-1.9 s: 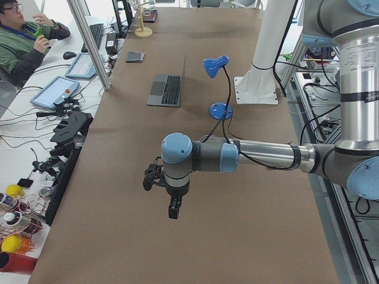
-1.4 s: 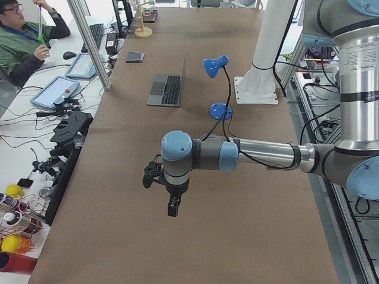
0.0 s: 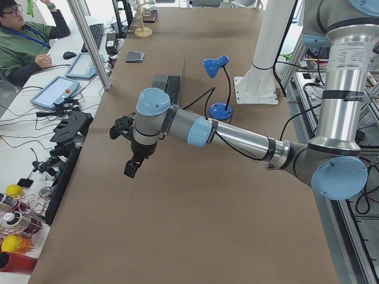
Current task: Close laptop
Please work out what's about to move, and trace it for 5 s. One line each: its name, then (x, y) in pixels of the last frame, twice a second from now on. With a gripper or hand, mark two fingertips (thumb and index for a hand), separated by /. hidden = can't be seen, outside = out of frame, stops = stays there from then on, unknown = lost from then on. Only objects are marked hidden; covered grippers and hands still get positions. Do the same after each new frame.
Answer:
green-handled grabber tool: (30, 7) (35, 10) (41, 13) (46, 16) (45, 24) (42, 32) (40, 37) (39, 38) (40, 31) (42, 24) (33, 39)
hand on the left: (47, 54)/(50, 57) (47, 54)/(50, 57) (47, 54)/(50, 56) (46, 54)/(50, 56) (44, 53)/(49, 55) (41, 52)/(48, 53) (40, 52)/(47, 53) (41, 53)/(48, 55) (42, 54)/(49, 56) (43, 53)/(46, 56) (37, 51)/(35, 57)
hand on the right: (41, 1)/(39, 0) (40, 2)/(38, 0) (40, 2)/(37, 0) (40, 3)/(36, 0) (39, 5)/(34, 3) (37, 8)/(32, 6) (36, 10)/(31, 9) (35, 12)/(30, 11) (35, 13)/(29, 11) (36, 13)/(30, 12) (33, 19)/(28, 19)
robot's left gripper: (132, 176)/(145, 159) (132, 166)/(148, 151) (145, 141)/(157, 127) (164, 122)/(173, 108) (180, 110)/(184, 100) (194, 93)/(194, 93) (198, 84)/(198, 84) (196, 82)/(196, 82) (192, 81)/(192, 81) (186, 80)/(186, 80) (181, 80)/(181, 80)
robot's right gripper: (191, 5)/(188, 0) (191, 6)/(188, 2) (191, 12)/(189, 10) (190, 23)/(190, 22) (195, 34)/(195, 34) (198, 44)/(198, 44) (196, 51)/(196, 51) (195, 53)/(195, 53) (193, 56)/(193, 56) (192, 57)/(192, 57) (188, 56)/(188, 56)

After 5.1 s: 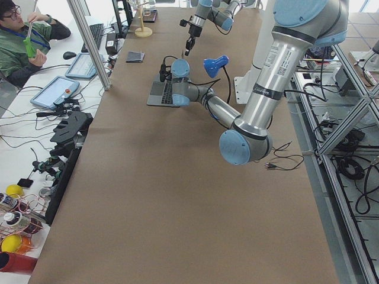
green-handled grabber tool: (30, 44) (30, 44) (30, 44) (33, 43) (33, 42) (30, 43) (32, 43) (35, 43) (37, 42) (40, 40) (42, 39)
hand on the left: (36, 51)/(31, 57) (35, 51)/(31, 58) (35, 51)/(31, 58) (35, 52)/(34, 58) (35, 53)/(35, 58) (35, 52)/(32, 59) (36, 53)/(36, 58) (36, 54)/(41, 57) (37, 54)/(44, 56) stops
robot's left gripper: (179, 80)/(179, 80) (174, 80)/(174, 80) (168, 81)/(168, 81) (162, 84)/(162, 84) (158, 89)/(158, 89) (156, 95)/(156, 95) (159, 100)/(159, 100) (159, 97)/(159, 97) (157, 98)/(158, 96) (146, 129)/(152, 116) (142, 170)/(152, 153)
robot's right gripper: (186, 56)/(186, 56) (181, 56)/(181, 56) (175, 57)/(175, 57) (173, 59)/(173, 59) (171, 64)/(171, 64) (169, 68)/(169, 68) (170, 72)/(170, 72) (168, 66)/(168, 66) (170, 51)/(170, 50) (177, 29)/(178, 24) (191, 10)/(190, 5)

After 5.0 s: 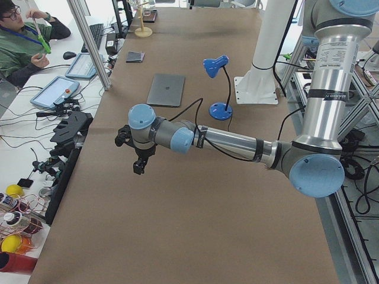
green-handled grabber tool: (42, 39) (42, 39) (41, 38) (38, 36) (36, 31) (37, 21) (38, 12) hidden hidden (53, 12) (41, 22)
hand on the right: (32, 16)/(26, 16) (32, 16)/(26, 16) (31, 15)/(25, 15) (32, 12)/(26, 12) (33, 9)/(27, 9) (36, 6)/(31, 5) (38, 3)/(34, 1) stops
robot's left gripper: (143, 171)/(152, 154) (162, 204)/(170, 184) (179, 218)/(185, 196) stops
robot's right gripper: (191, 10)/(190, 4) (202, 10)/(201, 4) stops

